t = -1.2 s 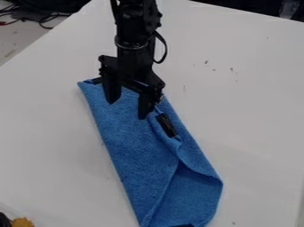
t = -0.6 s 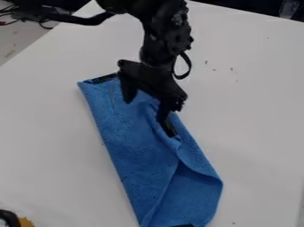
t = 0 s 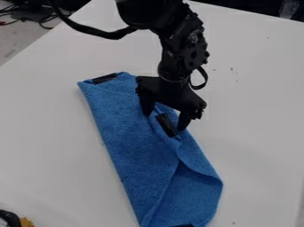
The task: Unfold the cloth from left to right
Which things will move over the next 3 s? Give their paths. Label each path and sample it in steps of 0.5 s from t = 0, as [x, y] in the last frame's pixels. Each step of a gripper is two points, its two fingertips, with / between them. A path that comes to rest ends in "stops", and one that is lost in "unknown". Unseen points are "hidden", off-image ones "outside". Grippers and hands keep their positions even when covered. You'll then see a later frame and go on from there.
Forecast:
blue cloth: [153, 152] [153, 152] [151, 150] [149, 149] [171, 138] [189, 132] [195, 130]
black gripper: [147, 117]/[181, 131] [150, 120]/[180, 133] [162, 115]/[180, 123] [174, 111]/[180, 113] [215, 106]/[218, 108] [233, 99]/[251, 102] [233, 94]/[265, 99]

